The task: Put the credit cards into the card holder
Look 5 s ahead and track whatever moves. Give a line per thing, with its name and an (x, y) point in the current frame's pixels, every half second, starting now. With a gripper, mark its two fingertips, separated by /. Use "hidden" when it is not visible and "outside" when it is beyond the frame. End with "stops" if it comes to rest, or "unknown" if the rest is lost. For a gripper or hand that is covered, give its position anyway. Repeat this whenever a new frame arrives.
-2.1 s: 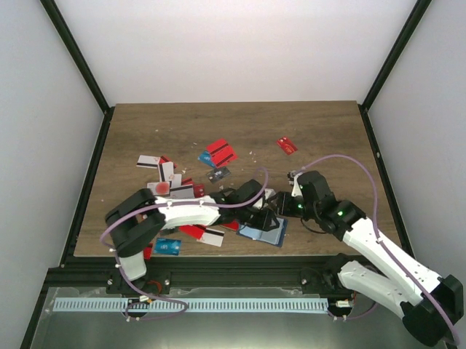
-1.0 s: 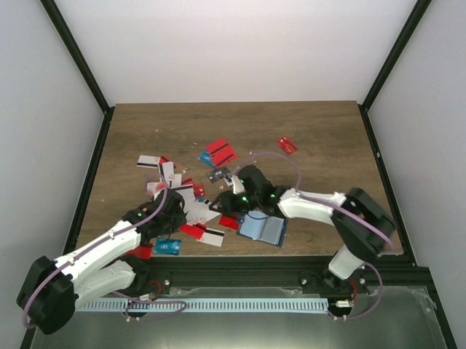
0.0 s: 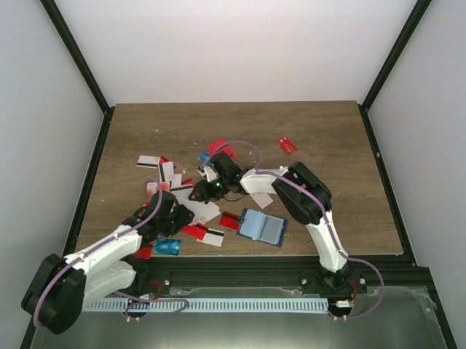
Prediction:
white card with black stripe: (198, 213) (198, 213) (198, 213) (198, 215) (196, 216) (196, 217) (195, 217) (190, 222) (187, 225) stops
robot's left gripper: (185, 221)/(194, 214) (184, 223)/(194, 215) (185, 223)/(193, 215) (187, 224)/(194, 214) (184, 224)/(190, 216) (183, 224)/(188, 217) (182, 223)/(187, 217) (185, 212)/(189, 208) (187, 208)/(191, 204) (186, 212)/(186, 212) (190, 204)/(190, 204)
robot's right gripper: (190, 199)/(197, 199) (190, 200)/(197, 200) (193, 202)/(198, 202) (195, 203)/(199, 203) (195, 206)/(198, 206) (195, 207)/(197, 207) (196, 207)/(198, 207) (197, 210)/(198, 210) (196, 216)/(197, 216) (196, 216)/(197, 216) (203, 204)/(208, 204)

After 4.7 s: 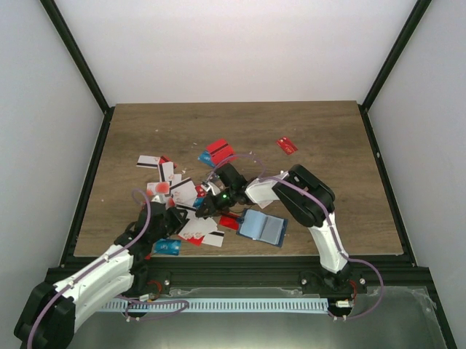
white card with black stripe: (187, 212) (201, 197) (220, 214) (233, 226) (238, 232) (251, 232) (263, 232) (269, 232) (266, 231) stops
robot's left gripper: (186, 211)/(187, 211) (200, 197)/(200, 197) (217, 213)/(217, 213) (232, 226)/(232, 226) (237, 230)/(237, 230) (234, 220)/(240, 224) (237, 209)/(242, 210) (236, 211)/(240, 212) stops
robot's right gripper: (197, 215)/(199, 215) (223, 193)/(233, 192) (236, 213)/(244, 207) (239, 227)/(240, 224) (241, 233)/(242, 232) (247, 226)/(248, 226) (271, 233)/(271, 233) (270, 231)/(270, 231) stops

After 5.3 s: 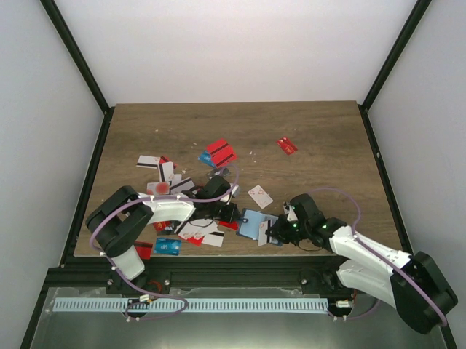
white card with black stripe: (264, 233) (264, 229) (264, 226) (263, 223) (262, 221) (260, 223) (259, 223) (260, 225) (260, 225) (257, 226) (252, 228)
robot's left gripper: (237, 215)/(240, 216) (237, 215)/(240, 216) (237, 215)/(239, 216) (237, 215)/(239, 216) (237, 216)/(239, 216) (237, 218)/(239, 218) (234, 223)/(236, 223) stops
robot's right gripper: (267, 232)/(267, 232) (267, 228)/(267, 228) (266, 224)/(266, 224) (265, 223)/(265, 223) (263, 221)/(263, 221) (262, 223)/(262, 223) (261, 223)/(261, 223) (258, 222)/(263, 224) (261, 221)/(267, 224) (264, 225)/(264, 225) (259, 227)/(259, 227)

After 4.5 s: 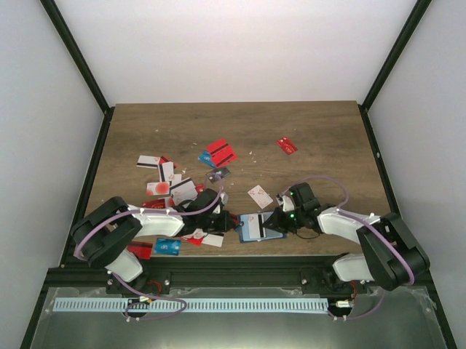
robot's left gripper: (233, 224)/(235, 224) (233, 224)/(235, 224) (231, 223)/(232, 223) (216, 214)/(221, 214) (179, 217)/(183, 215) (179, 220)/(181, 219) (181, 220)/(182, 219) (182, 218)/(184, 217) (185, 219)/(186, 219) (187, 221)/(188, 220) (193, 225)/(194, 225)
robot's right gripper: (264, 225)/(264, 226) (259, 228)/(259, 228) (255, 226)/(259, 228) (253, 217)/(260, 219) (220, 219)/(228, 222) (204, 219)/(213, 224) (201, 219)/(209, 224) (200, 219)/(209, 224) (198, 219)/(206, 224) (194, 219)/(202, 225) (192, 218)/(198, 223)

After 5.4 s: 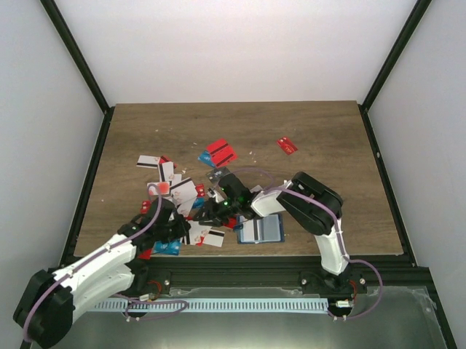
white card with black stripe: (191, 233) (191, 233) (191, 232) (193, 231) (196, 229) (199, 230) (201, 233) (201, 233) (203, 233) (205, 231) (209, 231)
robot's left gripper: (189, 226)/(190, 226) (180, 232)/(181, 232) (183, 233)/(184, 232) (185, 232)/(186, 232) (186, 232)/(187, 232) (187, 232)/(188, 231) (189, 232)/(189, 232) (191, 233)/(192, 233) (194, 234)/(195, 234) (199, 234)/(200, 234) (202, 232)/(203, 231)
robot's right gripper: (193, 220)/(199, 223) (197, 227)/(203, 229) (196, 235)/(202, 236) (195, 236)/(200, 237) (198, 237)/(199, 237) (204, 236)/(206, 236) (207, 239)/(210, 239) (206, 238)/(212, 238) (208, 234)/(214, 234) (209, 232)/(213, 232) (213, 234)/(216, 235)

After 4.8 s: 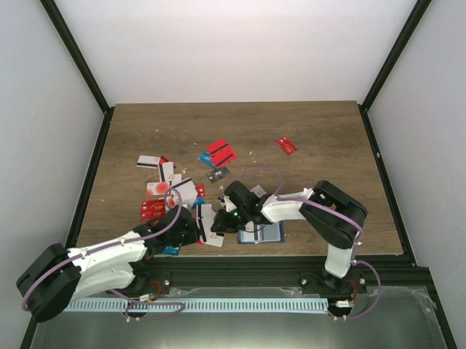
white card with black stripe: (206, 230) (212, 233) (213, 233) (213, 232) (214, 232) (214, 232) (214, 232) (214, 232) (214, 232) (217, 233) (220, 234)
robot's left gripper: (201, 233)/(201, 232) (202, 232)/(203, 231) (205, 233)/(206, 233) (198, 234)/(200, 233) (182, 232)/(192, 229) (164, 214)/(182, 205) (176, 224)/(193, 218) (191, 221)/(205, 217) (196, 219)/(209, 216) (202, 222)/(211, 220) (204, 220)/(212, 218)
robot's right gripper: (211, 231)/(214, 231) (213, 238)/(216, 238) (205, 229)/(207, 229) (207, 231)/(211, 231) (211, 214)/(222, 212) (204, 198)/(218, 197) (207, 205)/(220, 203) (217, 223)/(226, 221) (210, 219)/(219, 219) (209, 218)/(215, 220) (215, 213)/(220, 213)

